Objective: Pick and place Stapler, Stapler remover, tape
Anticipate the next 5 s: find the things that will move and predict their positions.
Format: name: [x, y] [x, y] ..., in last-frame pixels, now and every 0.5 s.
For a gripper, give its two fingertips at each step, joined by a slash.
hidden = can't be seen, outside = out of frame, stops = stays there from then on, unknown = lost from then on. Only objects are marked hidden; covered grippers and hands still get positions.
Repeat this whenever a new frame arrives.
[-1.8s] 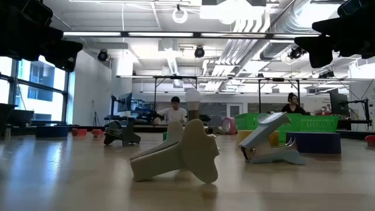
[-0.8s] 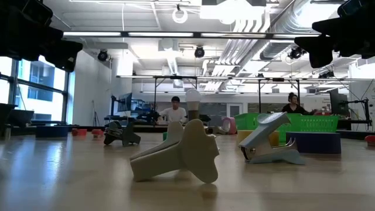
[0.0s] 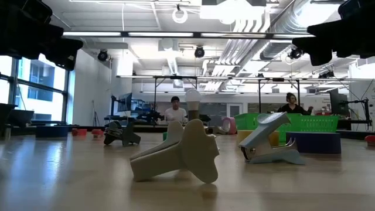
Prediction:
robot's left gripper: [81, 44]/[63, 33] [90, 50]/[78, 40] [92, 32]/[80, 22] [91, 42]/[78, 32] [90, 46]/[77, 36] [90, 46]/[77, 36] [90, 47]/[77, 36] [90, 50]/[77, 40] stops
robot's right gripper: [306, 31]/[292, 41] [296, 31]/[289, 43] outside/[296, 5] [261, 2]/[266, 4] outside outside [226, 37]/[235, 40] [221, 91]/[231, 93] [224, 109]/[234, 109] [227, 117]/[237, 116] [226, 119]/[236, 119]

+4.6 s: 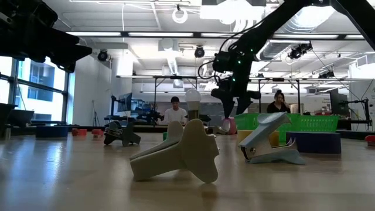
pink tape roll: [229, 125] [229, 125] [230, 125] [232, 124] [229, 99] [204, 43] [180, 6] [179, 1] [182, 5] [184, 18] [130, 43]
robot's left gripper: [90, 52]/[78, 43] [90, 52]/[78, 43] [90, 52]/[78, 43] [90, 52]/[77, 42] [89, 52]/[76, 42] [91, 40]/[78, 28] [102, 13]/outside [158, 6]/outside outside [181, 15]/[179, 10] [134, 42]/[131, 37]
robot's right gripper: [227, 118]/[237, 118] [226, 119]/[236, 118] [226, 124]/[236, 123] [234, 127]/[237, 126] [235, 103]/[238, 102] [198, 38]/[201, 41] [181, 0]/[180, 5] outside [184, 6]/[183, 12] [184, 1]/[182, 16] outside

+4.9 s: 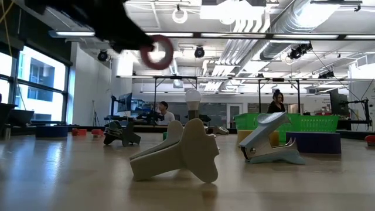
pink tape roll: [157, 52] [21, 7] hidden hidden hidden hidden hidden hidden hidden hidden hidden
robot's left gripper: [152, 45]/[151, 42] outside outside outside outside [49, 91]/outside [23, 104]/outside outside outside [30, 145]/[26, 146] outside
robot's right gripper: outside outside/[206, 0] outside/[203, 3] outside/[203, 4] outside/[203, 4] outside/[209, 7] outside/[215, 8] outside/[221, 11] outside/[223, 6] outside outside

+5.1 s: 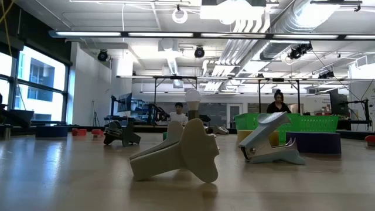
yellow staple remover: hidden hidden hidden hidden hidden hidden [217, 2] [257, 31] [284, 67] hidden hidden
robot's left gripper: outside outside outside outside outside outside outside [191, 1]/outside [187, 7]/outside [185, 10]/outside [185, 10]/outside
robot's right gripper: outside outside outside outside outside outside outside [255, 28]/[255, 28] [292, 68]/[292, 68] [299, 98]/[300, 98] [278, 90]/[280, 91]

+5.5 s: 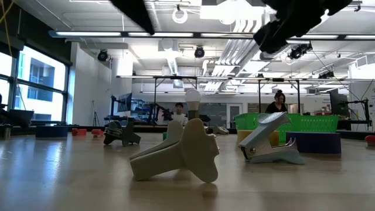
dark gray staple remover: [122, 134] [122, 134] [122, 134] [122, 134] [122, 134] [122, 134] [122, 134] [124, 131] [135, 113] [145, 95] [177, 28]
robot's left gripper: [153, 36]/[152, 35] [126, 75]/[116, 85] [120, 103]/[123, 107] [114, 106]/[126, 109] [103, 121]/[113, 127] [110, 121]/[120, 128] [109, 128]/[118, 136] [113, 131]/[117, 134] [115, 128]/[115, 128] [134, 92]/[134, 92] [175, 16]/[175, 16]
robot's right gripper: [272, 40]/[260, 49] [279, 31]/[265, 39] [280, 31]/[266, 39] [280, 32]/[267, 40] [285, 37]/[272, 44] [285, 37]/[272, 45] [285, 37]/[272, 44] [286, 37]/[272, 44] [286, 37]/[273, 44] [285, 37]/[272, 45] [263, 17]/[252, 25]

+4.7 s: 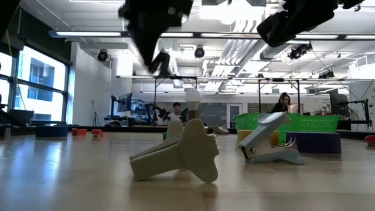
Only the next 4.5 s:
dark gray staple remover: [160, 64] [189, 4] [189, 4] [191, 6] [195, 8] [197, 1] hidden hidden hidden hidden
robot's left gripper: [149, 64]/[149, 64] [178, 6]/[178, 6] [178, 6]/[178, 6] [181, 7]/[181, 7] [186, 11]/[186, 11] outside outside outside [198, 2]/[198, 2] outside
robot's right gripper: [280, 36]/[268, 43] outside outside outside/[214, 0] outside outside outside outside outside [215, 24]/[216, 23]

